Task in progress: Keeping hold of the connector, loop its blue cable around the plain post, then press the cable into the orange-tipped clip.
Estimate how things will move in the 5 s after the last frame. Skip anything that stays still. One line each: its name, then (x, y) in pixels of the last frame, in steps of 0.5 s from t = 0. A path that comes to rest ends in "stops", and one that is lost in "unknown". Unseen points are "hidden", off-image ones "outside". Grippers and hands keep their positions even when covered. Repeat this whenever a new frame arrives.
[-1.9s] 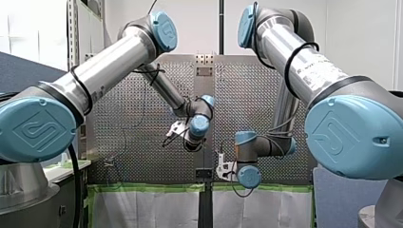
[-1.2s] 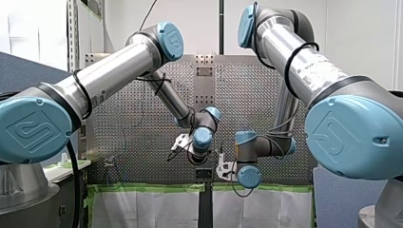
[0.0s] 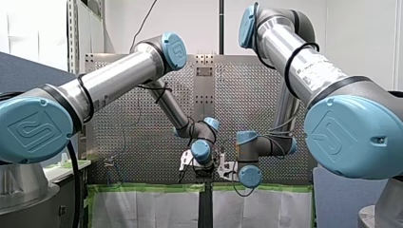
blue cable with connector: (225, 161) (225, 160) (226, 159) (226, 158) (227, 159) (228, 158) (229, 157) (231, 156) stops
robot's left gripper: (211, 168) (207, 167) (209, 160) (210, 160) (209, 166) (209, 161) (208, 163) (207, 155) (204, 155) (204, 156) (202, 159)
robot's right gripper: (242, 167) (242, 167) (244, 165) (245, 165) (245, 168) (246, 164) (250, 162) (249, 158) stops

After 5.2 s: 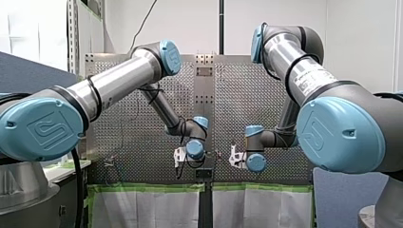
robot's left gripper: (201, 158) (204, 151) (204, 165) (207, 163) (209, 163) (209, 164) (210, 162) (206, 163) (198, 163) (194, 154) (199, 141)
robot's right gripper: (250, 158) (253, 160) (253, 161) (253, 161) (253, 162) (252, 162) (251, 162) (245, 172) (246, 176) (242, 172) (238, 170)

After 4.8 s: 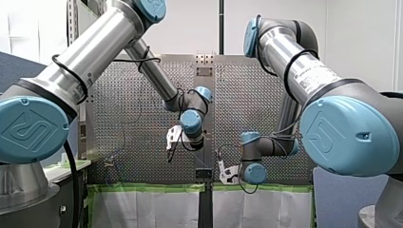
robot's left gripper: (199, 145) (198, 134) (195, 137) (194, 136) (200, 146) (198, 146) (195, 149) (202, 148) (199, 150) (198, 160) (198, 162)
robot's right gripper: (238, 171) (237, 168) (235, 166) (234, 165) (234, 165) (233, 165) stops

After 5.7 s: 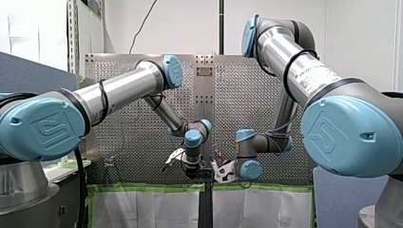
robot's left gripper: (193, 178) (190, 185) (191, 185) (190, 187) (191, 181) (190, 179) (189, 180) (193, 179) (194, 173) (198, 167) (200, 162)
robot's right gripper: (229, 166) (229, 166) (229, 166) (228, 167) (228, 167) (229, 167) (230, 167) (231, 166) (236, 165) (238, 163) (240, 162)

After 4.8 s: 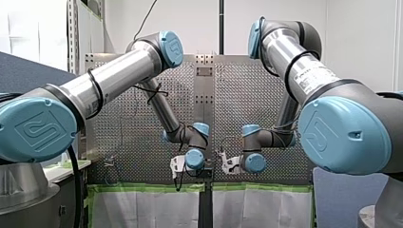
blue cable with connector: (230, 150) (232, 150) (235, 151) (241, 152) (242, 154) stops
robot's left gripper: (199, 163) (202, 159) (204, 157) (204, 158) (207, 161) (209, 160) (209, 160) (208, 156) (208, 155) (209, 160) (205, 158)
robot's right gripper: (239, 162) (241, 163) (242, 161) (250, 154) (251, 157) (251, 155) stops

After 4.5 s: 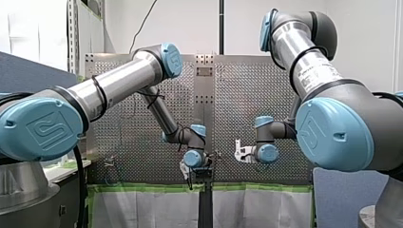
robot's left gripper: (209, 160) (205, 158) (205, 157) (202, 158) (203, 161) (209, 153) (218, 163) (218, 160) (217, 159) (216, 156) (216, 143)

